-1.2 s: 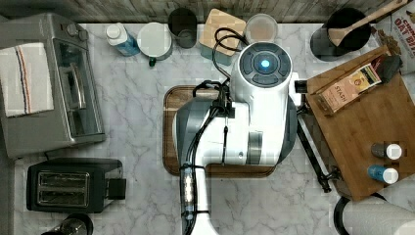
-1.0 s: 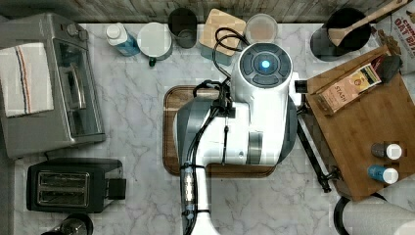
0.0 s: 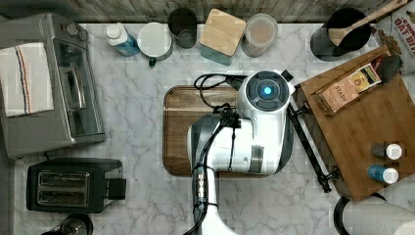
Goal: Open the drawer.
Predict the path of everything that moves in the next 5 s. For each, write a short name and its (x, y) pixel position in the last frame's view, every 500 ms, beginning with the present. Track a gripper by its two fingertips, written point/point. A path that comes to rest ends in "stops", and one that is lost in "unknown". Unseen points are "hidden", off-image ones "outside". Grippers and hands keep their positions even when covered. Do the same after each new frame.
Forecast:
wooden drawer with black handle: (353, 125) (353, 125) (353, 125) (353, 125) (353, 125) (353, 125) (352, 126) (350, 127) (341, 131) (330, 136) (316, 143)
gripper: (266, 117)/(235, 115) (288, 127)/(259, 133) (317, 132)/(289, 140) (328, 145)/(300, 154) (321, 144)/(294, 154) (318, 139)/(292, 149) (309, 141)/(286, 152) (306, 142)/(283, 154) (300, 144)/(277, 157) (287, 150)/(264, 162) (270, 156)/(245, 164)

